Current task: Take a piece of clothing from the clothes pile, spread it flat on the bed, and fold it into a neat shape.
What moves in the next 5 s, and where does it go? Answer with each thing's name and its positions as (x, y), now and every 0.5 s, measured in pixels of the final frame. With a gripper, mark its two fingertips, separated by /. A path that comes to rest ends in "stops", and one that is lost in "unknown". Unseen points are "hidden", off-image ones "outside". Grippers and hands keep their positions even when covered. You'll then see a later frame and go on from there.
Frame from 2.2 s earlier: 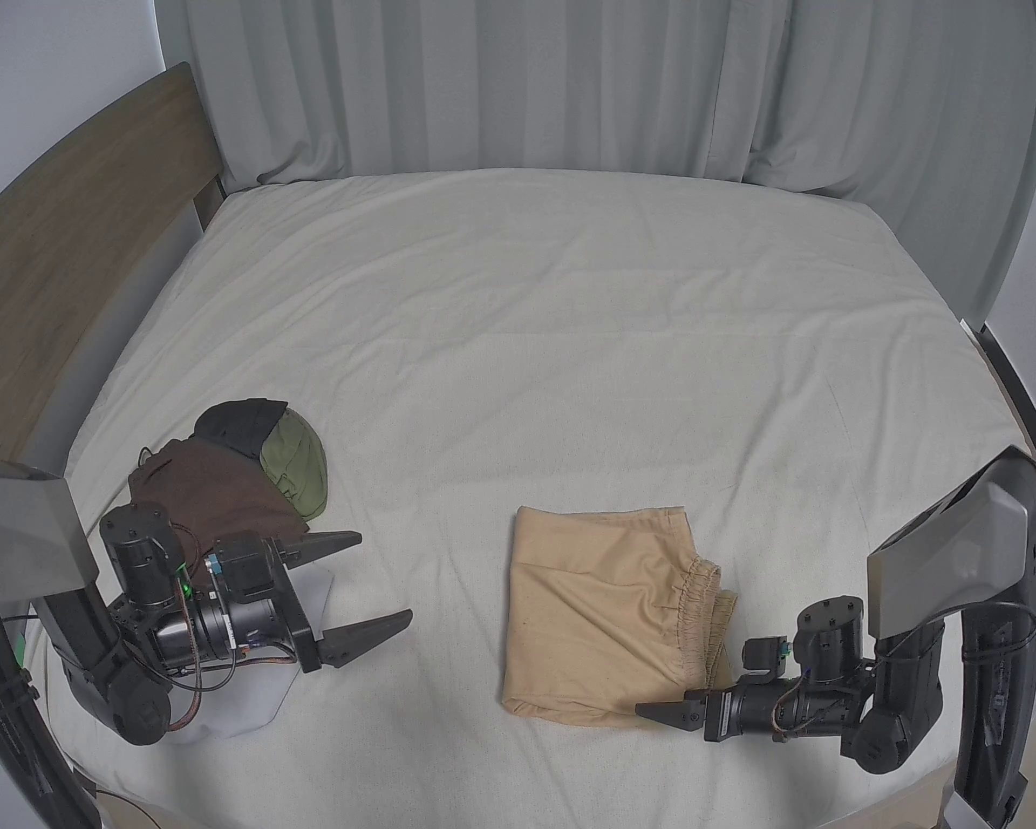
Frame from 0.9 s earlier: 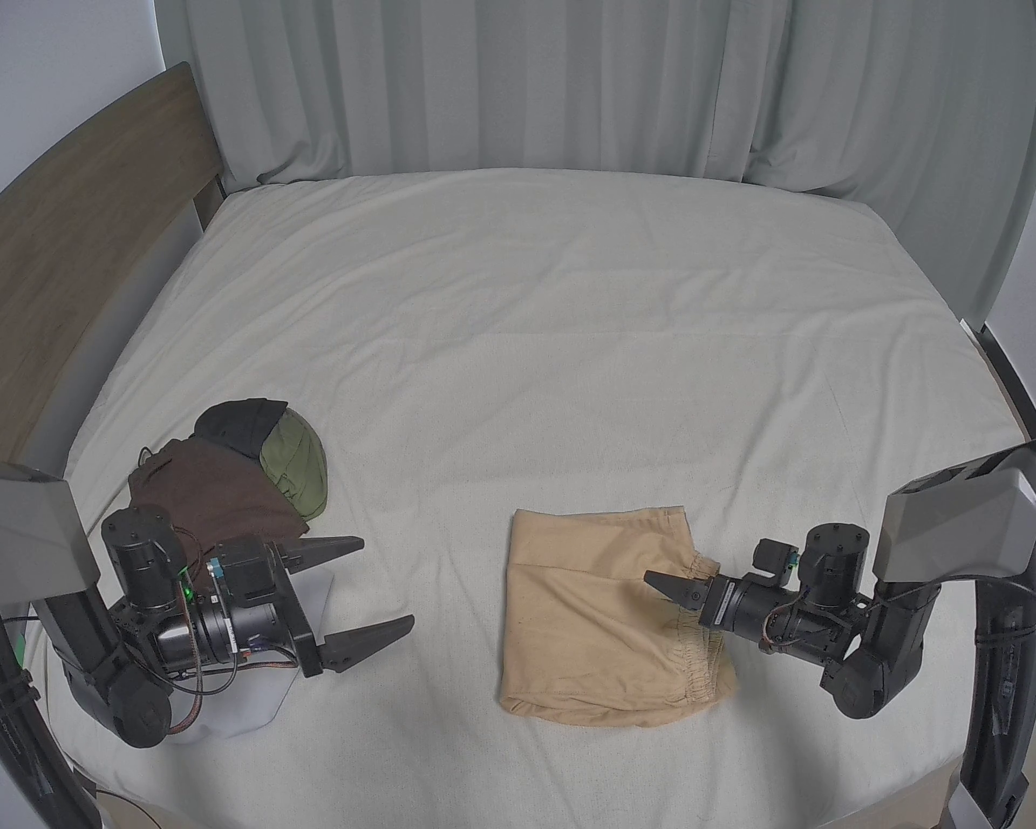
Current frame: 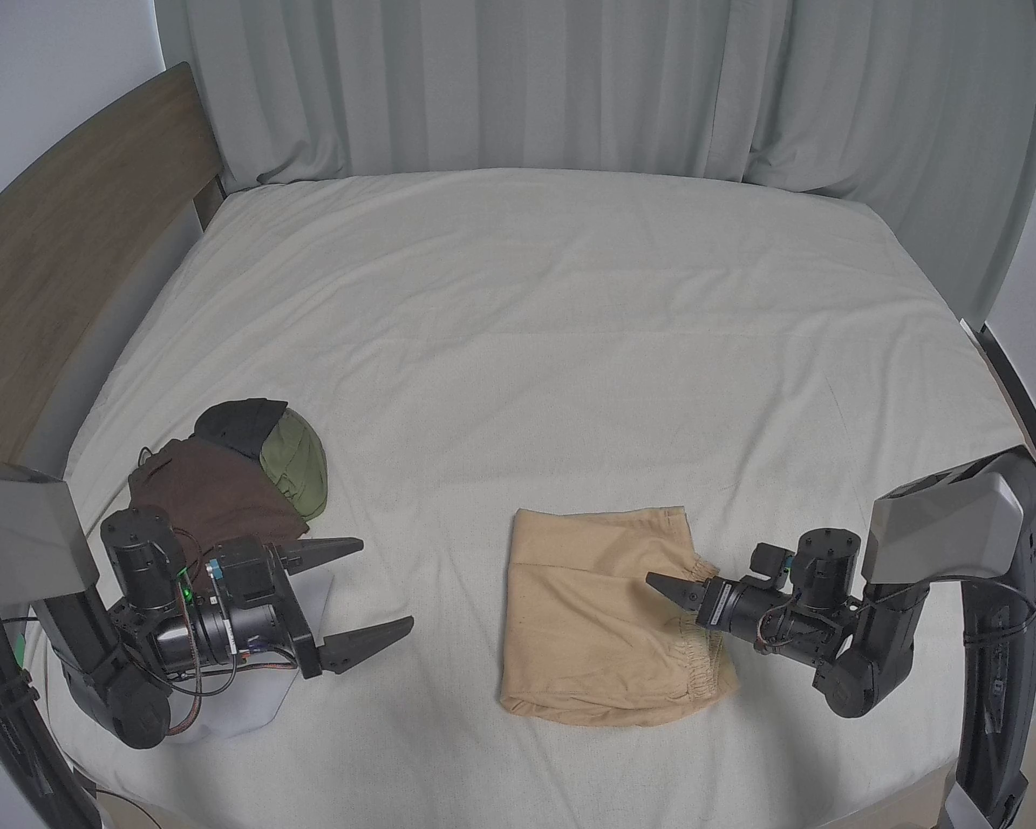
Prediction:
robot's right gripper: (651, 573)/(697, 582) (660, 567)/(706, 571) (681, 610)/(730, 599) (689, 652)/(740, 637) (676, 679)/(725, 663) (658, 675)/(705, 665) (668, 675)/(688, 671) (673, 673)/(683, 671) (668, 656)/(678, 653) (662, 647)/(671, 643) (657, 642)/(666, 637)

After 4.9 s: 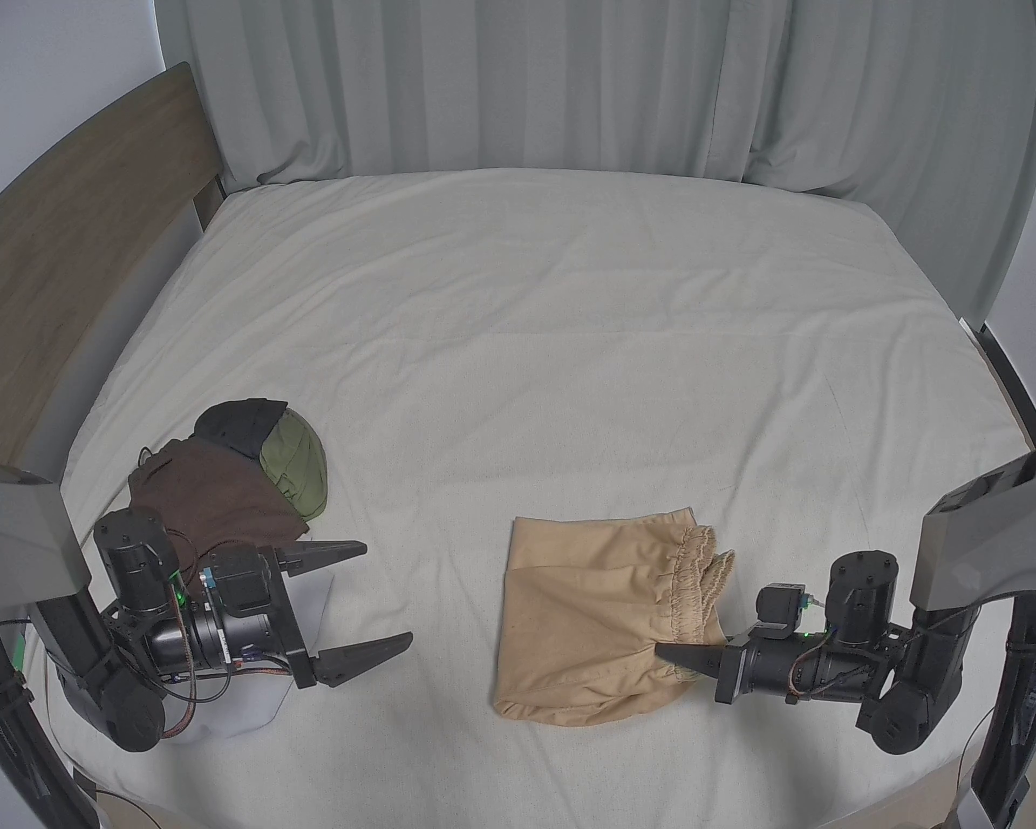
tan folded shorts: (605, 617) (607, 615) (610, 612) (604, 593) (597, 568) (587, 516) (575, 468) (565, 432) (560, 409) (562, 390) (562, 366)
robot's left gripper: (365, 551)/(408, 638) (365, 553)/(408, 639) (364, 556)/(407, 642) (346, 539)/(390, 622) (339, 533)/(384, 614) (339, 534)/(384, 615) (339, 536)/(384, 617) stops
robot's right gripper: (658, 645)/(667, 640) (658, 627)/(666, 622) (659, 615)/(667, 609) (652, 588)/(659, 582) (643, 547)/(650, 541) (634, 484)/(640, 480) (620, 434)/(627, 433) (606, 397)/(613, 397) (594, 374)/(601, 375) (592, 340)/(599, 342) (587, 318)/(594, 321)

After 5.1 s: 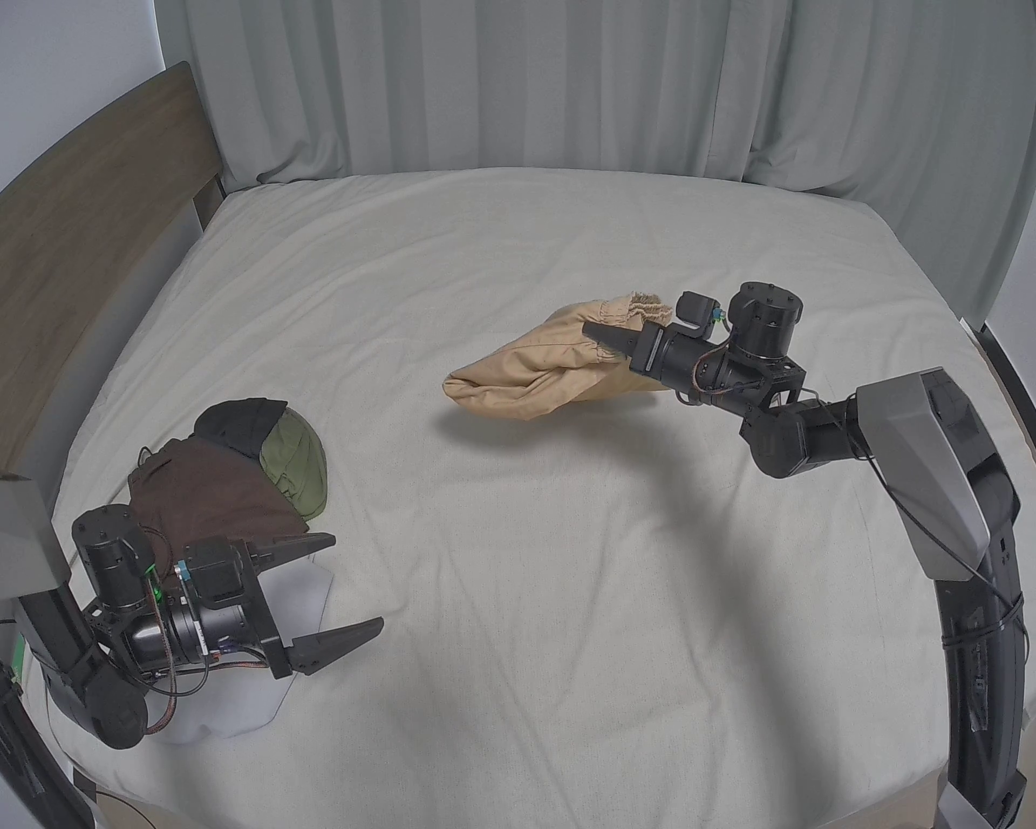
tan folded shorts: (562, 361) (561, 399) (559, 432) (559, 440) (561, 446) (564, 451) stops
robot's right gripper: (587, 325)/(595, 327) (591, 384)/(599, 386) (602, 432)/(609, 433) (605, 471)/(612, 472) (604, 487)/(612, 487) (620, 478)/(656, 485) (632, 433)/(667, 440) (595, 443)/(633, 448) (579, 487)/(620, 489) (580, 500)/(620, 501) (584, 467)/(626, 469)

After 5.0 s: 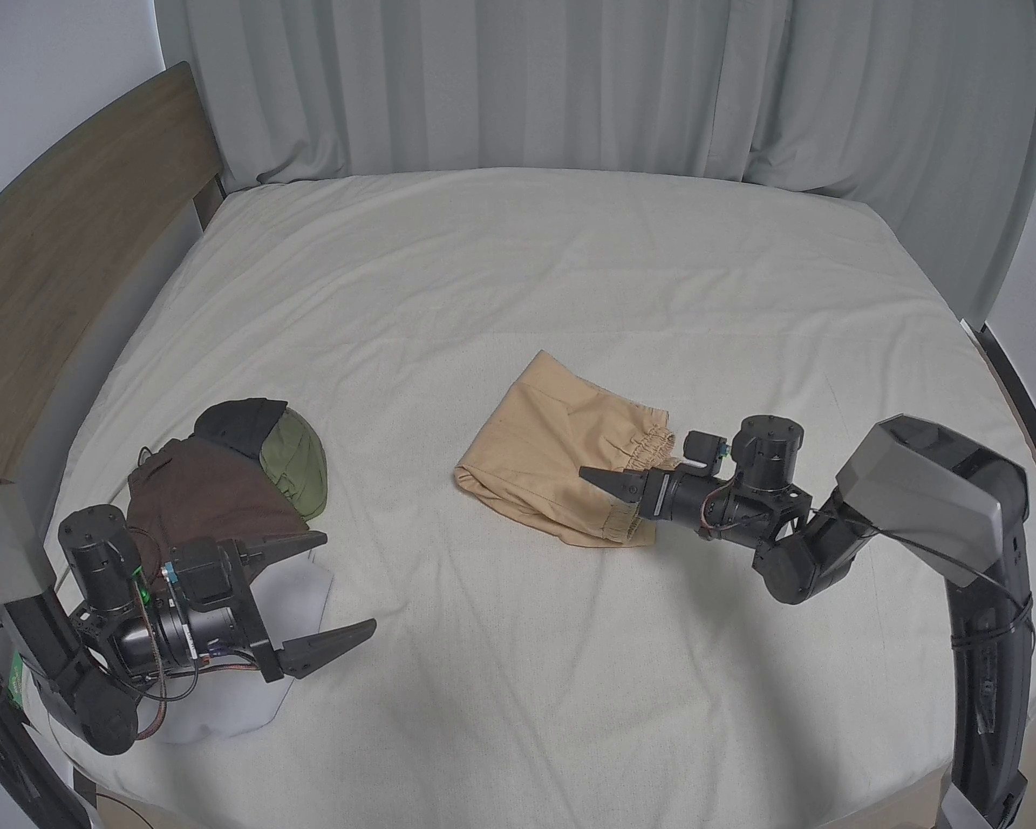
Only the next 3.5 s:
robot's left gripper: (326, 541)/(372, 625) (351, 573)/(395, 679) (286, 611)/(336, 754) (158, 661)/(228, 811) (129, 715)/outside (99, 708)/(181, 807) (48, 690)/(124, 739) (47, 695)/(121, 737)
robot's right gripper: (584, 467)/(626, 469) (682, 429)/(731, 418) (867, 425)/(911, 390) (980, 526)/(1009, 456) (934, 765)/(981, 665) (993, 675)/outside (973, 697)/(1029, 655) (974, 696)/(1029, 656)

